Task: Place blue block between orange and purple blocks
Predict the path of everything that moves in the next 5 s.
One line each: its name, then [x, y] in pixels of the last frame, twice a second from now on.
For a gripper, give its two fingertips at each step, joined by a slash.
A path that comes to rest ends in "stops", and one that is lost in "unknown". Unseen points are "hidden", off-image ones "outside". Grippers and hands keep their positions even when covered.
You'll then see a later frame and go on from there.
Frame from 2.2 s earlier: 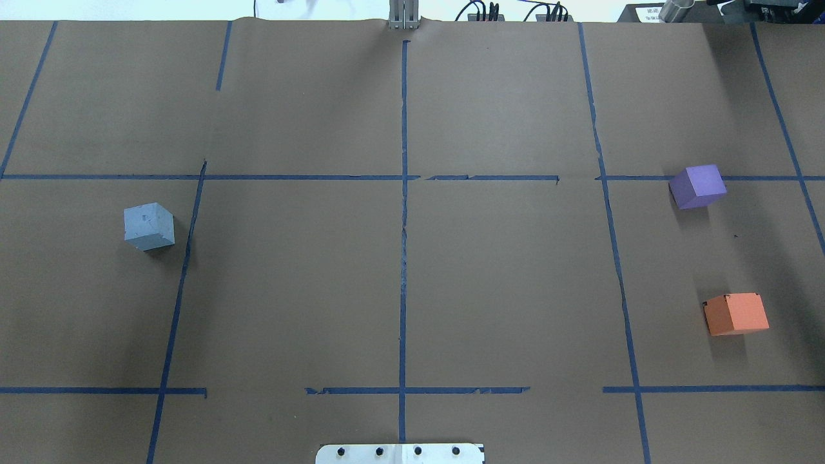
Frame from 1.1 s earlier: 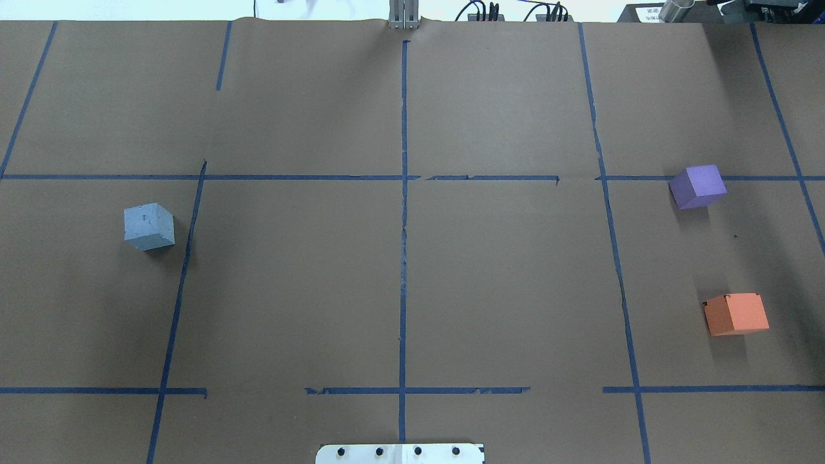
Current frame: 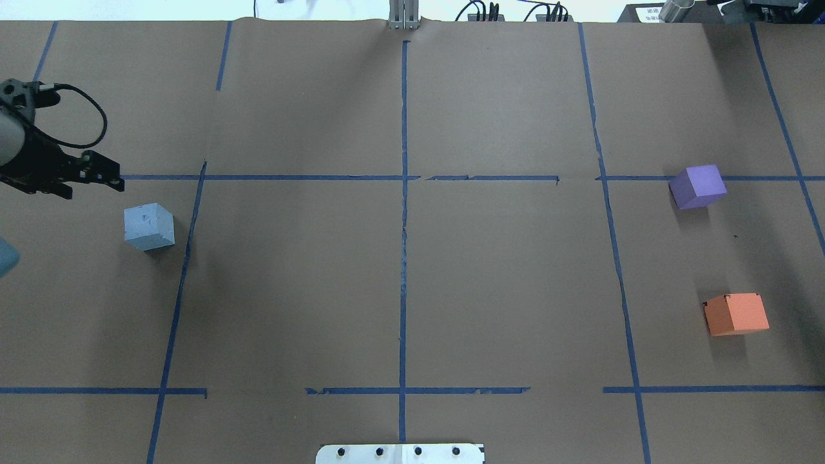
light blue block: [149, 227] [149, 227] [150, 226] [168, 212] [254, 195] [355, 218] [397, 235] stops
robot's left gripper: [70, 192]/[118, 186] [115, 214]/[163, 209] [128, 233]/[175, 229] [154, 223]/[181, 221] [241, 188]/[266, 187] [350, 222]/[376, 222] [387, 244]/[416, 244] [366, 223]/[414, 221] [237, 177]/[291, 178] outside/[49, 147] outside
robot's right gripper: outside outside outside outside outside outside outside outside outside outside [782, 150]/outside

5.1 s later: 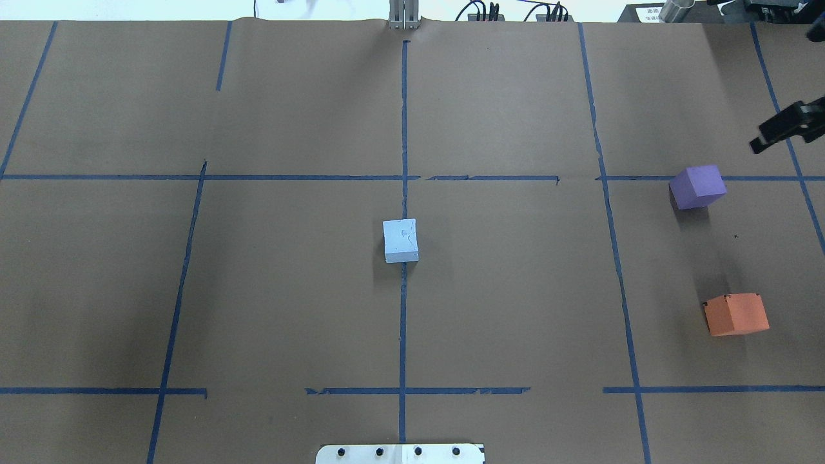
light blue block: [401, 240] [401, 240] [401, 240] [401, 240] [401, 240] [404, 238] [432, 212] [560, 202] [672, 224] [711, 246] [712, 250]
robot's right gripper: [756, 149]/[802, 139] [564, 173]/[614, 165] [423, 207]/[474, 205] [382, 222]/[431, 221] [381, 238]/[428, 235] [383, 241]/[422, 239] [418, 211]/[444, 211] [538, 197]/[564, 196] [653, 223]/[678, 221] [700, 242]/[729, 240] [702, 230]/[750, 229]

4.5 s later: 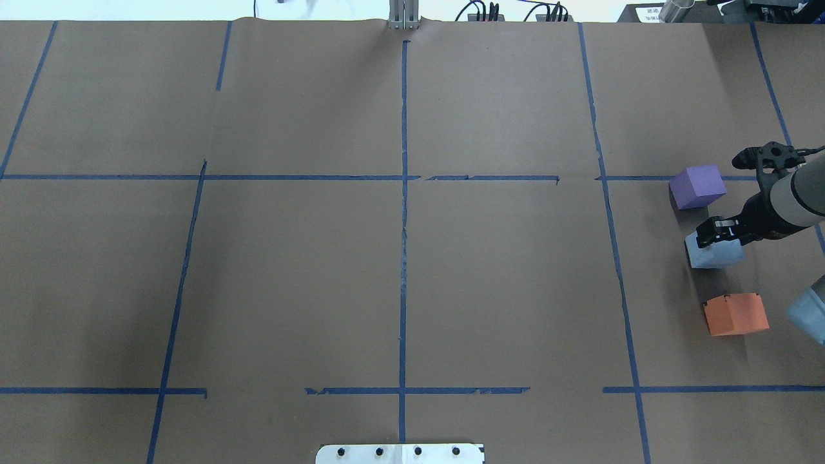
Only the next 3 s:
robot's right gripper: [699, 242]/[731, 241] [704, 229]/[751, 227] [796, 192]/outside outside outside stops

